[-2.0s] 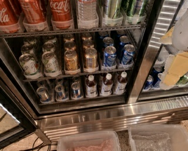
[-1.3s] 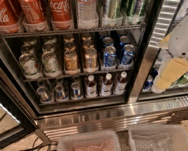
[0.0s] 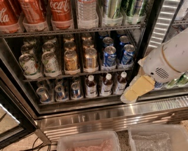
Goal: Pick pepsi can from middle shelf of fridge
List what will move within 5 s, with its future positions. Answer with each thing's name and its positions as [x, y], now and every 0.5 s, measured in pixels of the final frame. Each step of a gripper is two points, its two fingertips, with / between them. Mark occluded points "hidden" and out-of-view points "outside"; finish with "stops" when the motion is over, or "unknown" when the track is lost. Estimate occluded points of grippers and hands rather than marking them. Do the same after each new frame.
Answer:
robot gripper with yellow fingers: [122, 100]/[138, 62] [108, 115]/[130, 81] [93, 130]/[122, 100] [84, 125]/[117, 101] [86, 111]/[121, 94] [87, 107]/[123, 92] [92, 95]/[127, 86] [96, 86]/[129, 81] [97, 82]/[130, 78] [99, 78]/[130, 75] [104, 71]/[129, 68]

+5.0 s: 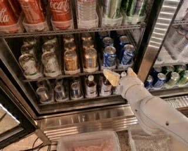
robot gripper with yellow fingers: [104, 71]/[129, 68] [106, 68]/[133, 66] [110, 67]/[135, 65] [113, 68]/[137, 67] [117, 68]/[141, 69] [120, 65]/[144, 66] [121, 60]/[149, 61] [121, 60]/[149, 61] [122, 61]/[149, 62] [119, 62]/[144, 62] [111, 64]/[132, 62]

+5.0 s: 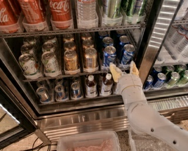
robot gripper with yellow fingers: [111, 64]/[132, 62] [105, 68]/[129, 67] [105, 68]/[129, 67] [108, 66]/[132, 65] [111, 65]/[134, 63] [113, 62]/[136, 62] [116, 59]/[137, 59] [116, 57]/[136, 57] [117, 55]/[136, 55] stops

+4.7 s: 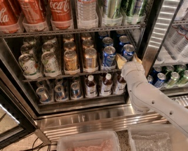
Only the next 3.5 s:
blue pepsi can: [127, 55] [127, 55] [127, 54] [127, 52] [127, 50] [122, 58] [120, 64] [119, 67]
robot gripper with yellow fingers: [117, 54]/[135, 54] [118, 54]/[135, 54] [118, 52]/[135, 53] [119, 50]/[136, 51] [118, 48]/[136, 50] [113, 56]/[131, 57] [110, 62]/[129, 63] [110, 65]/[129, 66]

